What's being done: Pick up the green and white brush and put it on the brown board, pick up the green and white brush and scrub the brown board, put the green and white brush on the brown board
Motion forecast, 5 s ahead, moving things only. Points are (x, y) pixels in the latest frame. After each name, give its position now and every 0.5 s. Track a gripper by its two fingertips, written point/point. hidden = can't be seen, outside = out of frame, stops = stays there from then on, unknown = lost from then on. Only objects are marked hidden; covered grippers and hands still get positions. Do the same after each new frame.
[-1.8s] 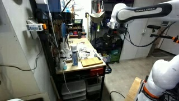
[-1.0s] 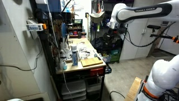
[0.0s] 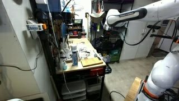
gripper: (105, 44)/(101, 45) (104, 44)/(99, 45) (105, 44)/(100, 45) (105, 44)/(100, 45) (103, 46)/(98, 46) (101, 47)/(96, 48) (101, 47)/(96, 47) (99, 48)/(95, 48) (99, 50)/(94, 51) (97, 51)/(94, 52) (96, 51)/(95, 52)

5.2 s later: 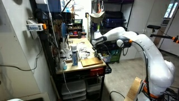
green and white brush: (96, 53) (99, 52) (101, 51) (101, 52) (101, 51) (97, 55) (94, 60) stops
gripper: (97, 52)/(95, 52) (101, 51)/(99, 52) (104, 52)/(103, 53) (104, 53)/(103, 54) (106, 54)/(105, 55) (99, 56)/(97, 57) (96, 56)/(93, 57) (95, 54)/(89, 55) (95, 53)/(89, 53) stops

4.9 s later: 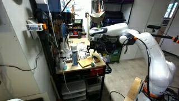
gripper: (94, 53)/(89, 53) (94, 55)/(89, 55) (93, 57)/(91, 56) (94, 57)/(93, 57) (98, 54)/(96, 54) (97, 53)/(95, 53) (96, 55)/(94, 55) (95, 55)/(91, 54) (97, 55)/(91, 56) (100, 53)/(93, 54) (100, 54)/(94, 55)

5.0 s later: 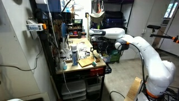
green and white brush: (94, 61) (94, 61) (95, 61) (95, 61) (94, 58) (94, 55) (94, 52) (93, 49) (93, 46) (94, 46) (90, 46)
gripper: (100, 54)/(94, 55) (98, 56)/(93, 57) (97, 58)/(95, 58) (96, 58)/(95, 58) (95, 54)/(94, 54) (94, 48)/(93, 48) (92, 47)/(91, 47) (90, 42)/(90, 43) (89, 41)/(89, 42) (90, 41)/(90, 42) (86, 42)/(85, 43)

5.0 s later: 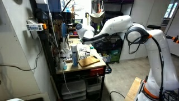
green and white brush: (90, 46) (87, 47) (87, 47) (89, 48) (88, 48) (88, 50) (90, 53) (90, 54) (89, 55) (87, 56) (87, 56)
gripper: (86, 42)/(85, 43) (84, 41)/(84, 43) (85, 46)/(85, 47) (87, 45)/(87, 47) (86, 45)/(86, 47) (87, 47)/(87, 49) (90, 50)/(89, 52) (91, 51)/(90, 53) (89, 51)/(88, 53) (87, 52)/(86, 54) (85, 53)/(85, 54)

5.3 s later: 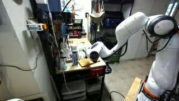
green and white brush: (88, 55) (89, 56) (86, 57) (86, 56) (91, 54) (90, 57) (84, 58) (86, 53) (87, 54) (87, 55) (84, 56)
gripper: (88, 52)/(87, 53) (89, 52)/(88, 54) (85, 53)/(84, 55) (85, 53)/(84, 54) (91, 50)/(90, 52) (89, 53)/(88, 54) (83, 54)/(82, 55) (84, 49)/(83, 51) (85, 47)/(84, 48) (86, 51)/(85, 53) (81, 53)/(80, 55)

